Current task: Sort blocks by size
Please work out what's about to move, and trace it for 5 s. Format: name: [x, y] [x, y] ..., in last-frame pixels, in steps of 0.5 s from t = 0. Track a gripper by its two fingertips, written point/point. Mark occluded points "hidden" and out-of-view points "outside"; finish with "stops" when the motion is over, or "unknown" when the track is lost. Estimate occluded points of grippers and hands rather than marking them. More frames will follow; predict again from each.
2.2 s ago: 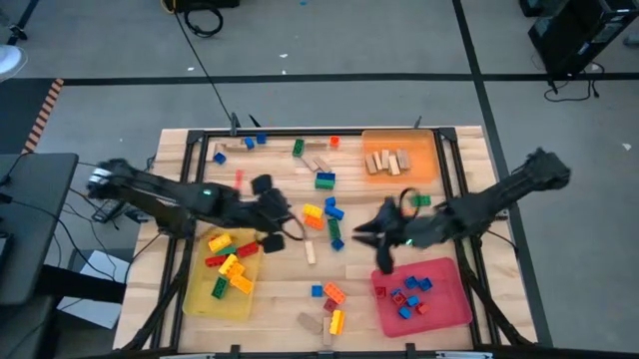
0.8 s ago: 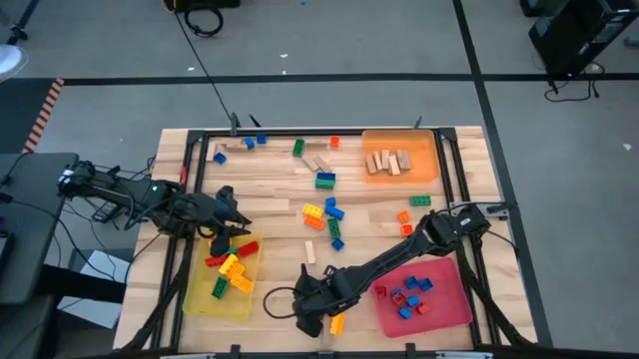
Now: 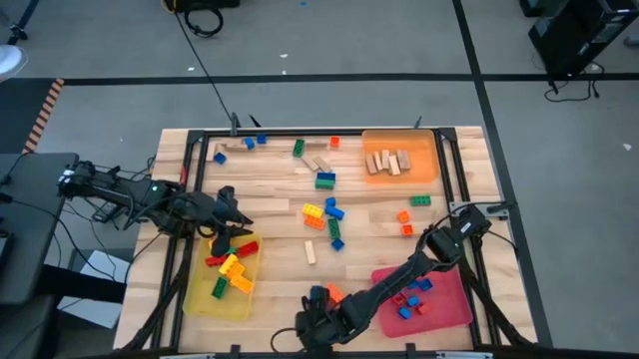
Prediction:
robot's left gripper: [253, 224]/[253, 233] [254, 227]/[253, 236] [256, 227]/[255, 236] [261, 226]/[260, 235] [263, 224]/[262, 233] [266, 221]/[264, 230] [266, 220]/[264, 229] [266, 217]/[265, 226] [267, 214]/[265, 223] [269, 190]/[271, 198] [247, 166]/[252, 170]
robot's right gripper: [305, 336]/[305, 315] [308, 330]/[311, 312] [311, 326]/[311, 318] [304, 275]/[306, 266] [356, 187]/[362, 181] [399, 165]/[406, 163] [409, 160]/[416, 159] [405, 161]/[416, 158] [404, 158]/[414, 156] [401, 155]/[410, 153] [401, 147]/[407, 146]

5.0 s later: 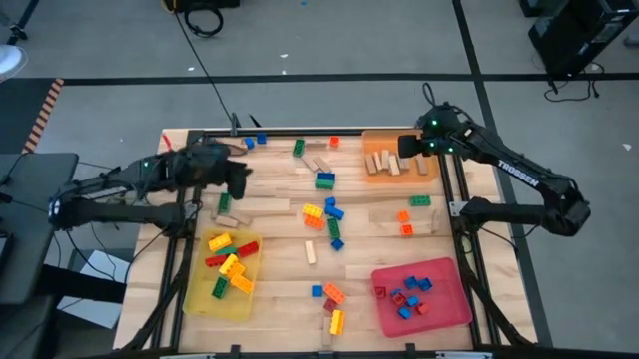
long green brick: [224, 203] [224, 203] [224, 203] [223, 203] [223, 204] [223, 204] [223, 206] [224, 232] [226, 253] [230, 256] [231, 256]
robot's left gripper: [247, 166]/[252, 170] [233, 168]/[241, 171] [225, 178]/[235, 182] [220, 183]/[235, 190] [218, 199]/[234, 204] [221, 204]/[231, 206] [222, 197]/[230, 199] [225, 223]/[233, 225] [230, 245]/[238, 250] stops

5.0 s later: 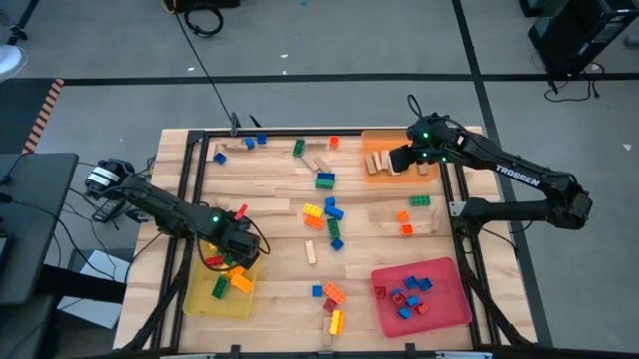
long blue brick: [334, 212] [334, 212] [334, 212] [334, 212] [334, 212] [334, 212] hidden hidden hidden [338, 157] [321, 162]
small blue brick: [337, 244] [337, 244] [337, 244] [337, 244] [337, 244] [337, 244] [343, 251] [350, 260] stops
long orange brick: [313, 222] [313, 222] [313, 222] [313, 222] [313, 222] [313, 222] [309, 226] [303, 231] stops
long green brick: [333, 228] [333, 228] [333, 228] [333, 228] [333, 228] [333, 228] hidden [319, 240] stops
robot's left gripper: [229, 245]/[241, 254] [237, 228]/[246, 242] [249, 186]/[254, 201] [244, 174]/[249, 188] [242, 165]/[247, 177] [236, 157]/[242, 169] [236, 155]/[243, 167] [237, 152]/[245, 163] [250, 144]/[257, 151] [275, 146]/[278, 159] [303, 159]/[302, 173]
robot's right gripper: [395, 154]/[400, 152] [393, 153]/[398, 150] [385, 149]/[392, 145] [366, 150]/[376, 144] [346, 203]/[350, 190] [343, 225]/[346, 213] [332, 219]/[337, 209] [334, 217]/[337, 212] [336, 182]/[340, 177] [334, 164]/[338, 159] [316, 170]/[318, 165]

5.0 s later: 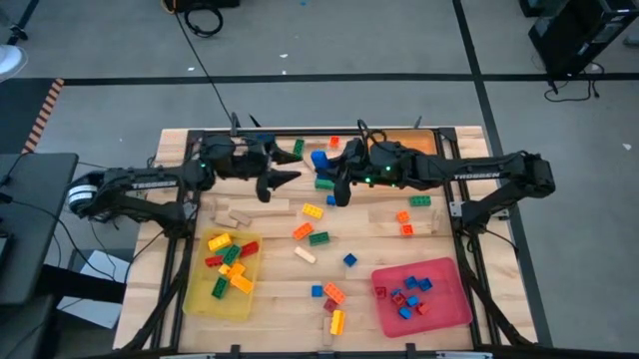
long blue brick: [321, 162] [320, 165] [319, 163] [310, 161] [267, 176] [238, 219] [226, 249] [214, 278] [206, 300] [206, 306] [207, 307]
robot's left gripper: [303, 159]/[302, 173] [323, 158]/[321, 172] [328, 165]/[327, 171] [324, 154]/[324, 160] [268, 173]/[272, 178] [242, 231]/[247, 233] [214, 275]/[220, 277] [203, 285]/[210, 287] [205, 285]/[214, 288] [211, 279]/[220, 284] [223, 266]/[231, 272]
robot's right gripper: [316, 170]/[318, 165] [316, 176]/[318, 170] [316, 177]/[318, 171] [328, 174]/[334, 164] [345, 184]/[351, 173] stops

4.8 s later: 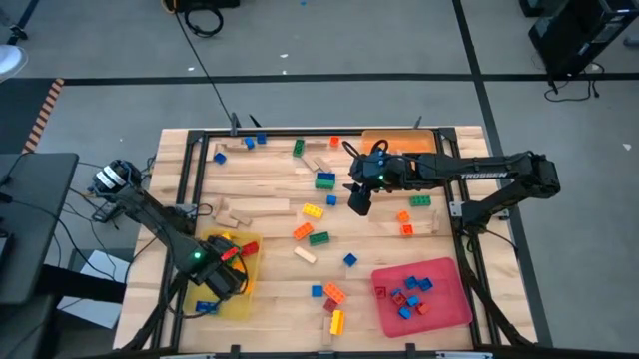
robot's left gripper: [213, 271]/[222, 276] [245, 233]/[251, 240] [252, 182]/[257, 191] [258, 190]/[261, 198] [265, 185]/[268, 193] [265, 185]/[268, 193] [265, 184]/[268, 192] [271, 176]/[274, 184] stops
robot's right gripper: [344, 187]/[349, 176] [341, 188]/[347, 176] [330, 195]/[339, 180] [331, 204]/[339, 190] [330, 207]/[336, 194] [330, 209]/[333, 202] [337, 204]/[339, 199] [359, 217]/[364, 213] [409, 274]/[416, 271] [431, 306]/[437, 302] [431, 306]/[437, 301]

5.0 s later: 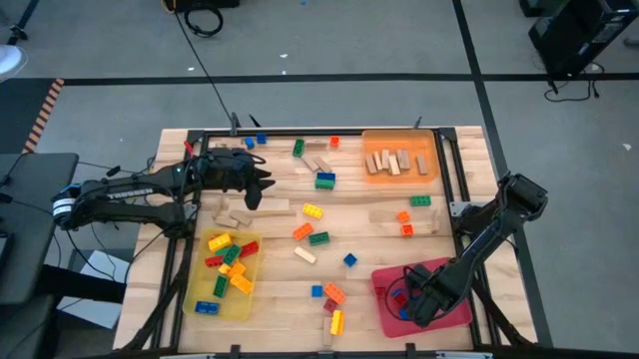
robot's right gripper: [431, 306]/[437, 301] [430, 311]/[443, 300] [410, 276]/[420, 262] [364, 252]/[365, 234] [354, 255]/[350, 238] [345, 263]/[346, 247] [342, 268]/[352, 253] [346, 267]/[351, 259] [361, 251]/[369, 244] [409, 292]/[418, 288] [410, 305]/[420, 301]

